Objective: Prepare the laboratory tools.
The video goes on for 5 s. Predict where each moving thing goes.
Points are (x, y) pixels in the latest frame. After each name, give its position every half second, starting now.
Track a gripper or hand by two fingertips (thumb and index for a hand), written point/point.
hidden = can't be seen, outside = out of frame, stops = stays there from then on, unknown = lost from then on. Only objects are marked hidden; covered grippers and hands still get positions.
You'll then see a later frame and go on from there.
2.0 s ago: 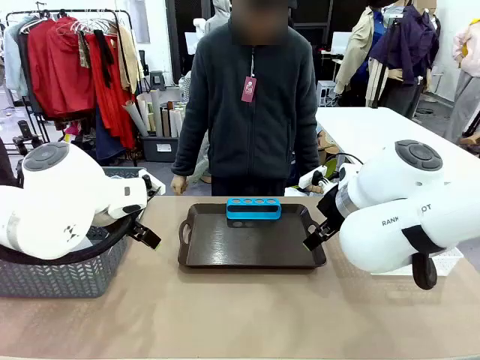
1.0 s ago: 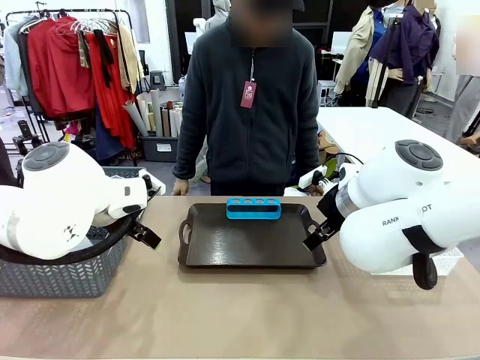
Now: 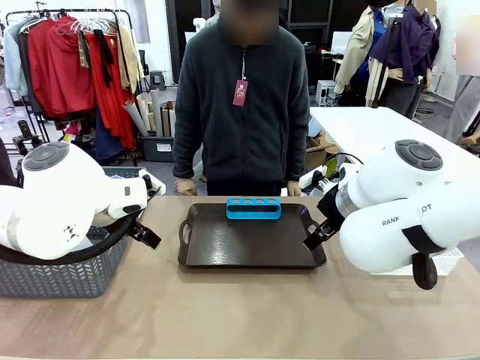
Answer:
hand on the left: (195, 192)/(191, 195) (200, 185)/(197, 189) (197, 179)/(194, 183) outside outside outside outside outside outside outside outside
robot's right gripper: (331, 229)/(308, 247) (331, 229)/(308, 247) (331, 229)/(308, 247) (331, 229)/(308, 247) (331, 229)/(308, 247) (331, 229)/(308, 247) (331, 229)/(308, 247) (331, 229)/(308, 247) (331, 229)/(308, 247) (331, 229)/(308, 247) (320, 234)/(298, 252)

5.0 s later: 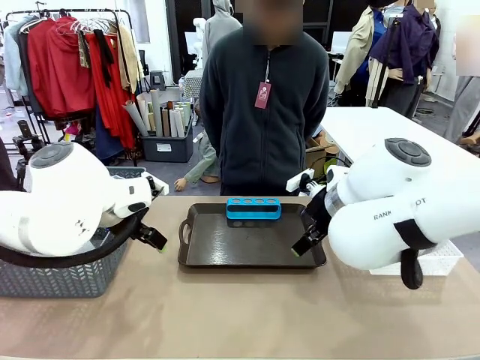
hand on the left: outside outside outside outside outside outside (218, 198)/(217, 210) (218, 198)/(216, 210) (222, 189)/(221, 196) outside outside
robot's left gripper: (161, 249)/(136, 235) (184, 259)/(161, 249) (205, 269)/(181, 259) (206, 267)/(181, 258) (205, 267)/(181, 258) (198, 257)/(173, 250) (192, 220)/(171, 214) (184, 207)/(164, 198) (184, 206)/(165, 197) (178, 195)/(161, 184) (147, 156)/(139, 142)
robot's right gripper: (320, 234)/(298, 252) (317, 224)/(296, 241) (331, 204)/(311, 219) (328, 208)/(308, 224) (329, 208)/(308, 224) (328, 213)/(308, 229) (327, 199)/(310, 215) (334, 182)/(318, 198) (335, 180)/(319, 196) (332, 169)/(318, 186) (344, 120)/(334, 135)

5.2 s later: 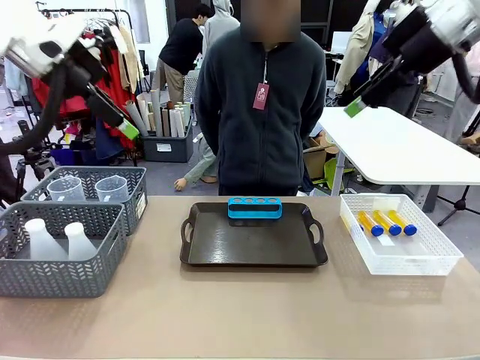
hand on the right: outside outside outside outside (300, 193)/(304, 197) (292, 194)/(296, 198) (289, 195)/(294, 199) (294, 195)/(299, 200) (334, 195)/(343, 199) (388, 200)/(401, 204) (394, 217)/(410, 225)
robot's left gripper: (136, 138)/(129, 124) (128, 111)/(119, 98) (131, 100)/(122, 87) (131, 100)/(122, 88) (131, 100)/(122, 88) (131, 100)/(122, 88) (131, 100)/(122, 88) (98, 120)/(83, 105) (39, 147)/(14, 133) (35, 165)/(9, 153) (34, 163)/(7, 151)
robot's right gripper: (356, 101)/(346, 116) (372, 79)/(360, 92) (379, 70)/(366, 82) stops

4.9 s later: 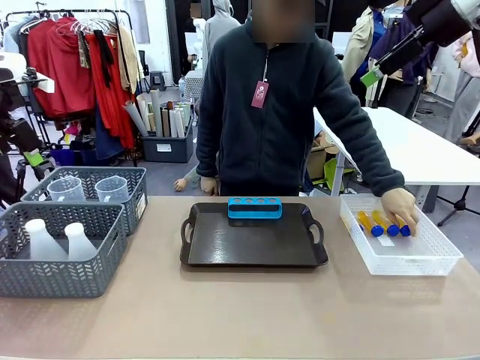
translucent white conical flask: (47, 247) (47, 247) (47, 247) (47, 247) (47, 247) (47, 247) (46, 247) (43, 239) (43, 215) (43, 188) (44, 167)
yellow test tube with blue cap: (401, 223) (386, 196) (291, 96) (262, 41) (255, 14) (254, 38) (271, 155) (272, 190) (272, 197) stops
hand on the right: (397, 224)/(413, 233) (381, 189)/(397, 193) (288, 89)/(294, 78) outside outside (251, 22)/(251, 7) (272, 149)/(271, 139) (273, 185)/(272, 176) (293, 188)/(295, 183) (318, 183)/(324, 183) (347, 187)/(357, 192)
robot's left gripper: (35, 162)/(8, 151) (29, 177)/(2, 164) (34, 204)/(8, 192) (39, 225)/(10, 216) (44, 232)/(14, 224) (43, 234)/(21, 229) (40, 234)/(26, 231) (39, 227)/(25, 224) (33, 188)/(20, 185) (33, 144)/(21, 140) (34, 145)/(22, 140)

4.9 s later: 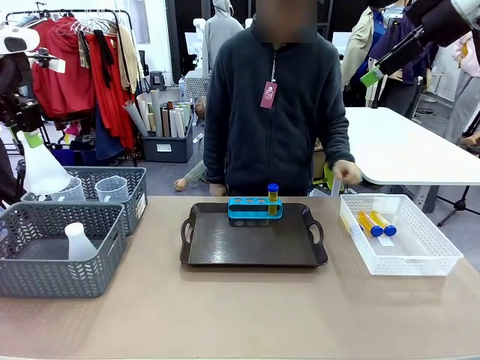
translucent white conical flask: (43, 166) (44, 167) (58, 127) (104, 102) (147, 82) (170, 82) (177, 85) (197, 106) (213, 123) (223, 142) (223, 147)
yellow test tube with blue cap: (383, 223) (383, 223) (388, 220) (342, 154) (297, 88) (265, 29) (256, 8) (254, 4) (255, 12) (255, 71) (257, 155)
hand on the left: (225, 194)/(221, 198) (221, 192)/(216, 196) (219, 193)/(215, 197) (215, 193)/(210, 198) (212, 193)/(207, 198) (212, 194)/(208, 198) (212, 194)/(208, 199) (212, 195)/(208, 200) (213, 196)/(209, 200) (215, 195)/(210, 200) (217, 193)/(212, 198)
hand on the right: (338, 178)/(347, 182) (381, 223)/(397, 230) (385, 219)/(403, 223) (341, 149)/(351, 145) (298, 78)/(301, 68) (270, 20)/(270, 7) outside outside (259, 4)/(259, 0) (254, 60)/(255, 51) (257, 149)/(257, 140)
robot's left gripper: (34, 144)/(22, 140) (35, 145)/(23, 140) (44, 104)/(37, 99) (78, 56)/(75, 49) (136, 56)/(135, 48) (160, 55)/(159, 47) (160, 56)/(159, 48) (182, 77)/(182, 70) (205, 101)/(205, 94) (217, 124)/(216, 117) (217, 128)/(217, 121)

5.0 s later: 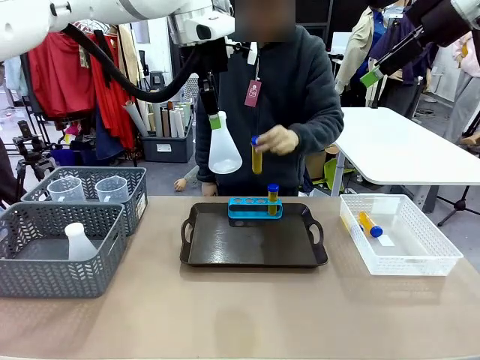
translucent white conical flask: (223, 147) (215, 139) (214, 140) (214, 142) (218, 150) (241, 174) (255, 191) (259, 198) (259, 200) (272, 215) (277, 220)
yellow test tube with blue cap: (257, 155) (260, 186) (260, 194) (261, 197) (261, 200) (261, 200) hidden hidden hidden (261, 200) (261, 200)
yellow test tube with blue cap: (370, 224) (370, 224) (370, 224) (370, 224) (370, 224) (370, 224) (369, 225) (369, 220) (371, 212) (361, 181) hidden
hand on the right: (257, 149)/(257, 140) (260, 180)/(260, 172) (276, 182)/(277, 178) (295, 176)/(298, 177) (316, 174)/(321, 179) (346, 188)/(354, 192) (362, 213)/(374, 217) (365, 218)/(378, 223) (365, 205)/(378, 209) (360, 165)/(368, 170) (294, 74)/(294, 61)
robot's left gripper: (217, 128)/(217, 121) (209, 119)/(209, 113) (205, 119)/(205, 113) (206, 120)/(205, 113) (208, 129)/(209, 123) (237, 158)/(240, 151) (257, 178)/(262, 172) (257, 179)/(262, 172) (259, 182)/(264, 176) (273, 199)/(277, 192) (277, 204)/(281, 198)

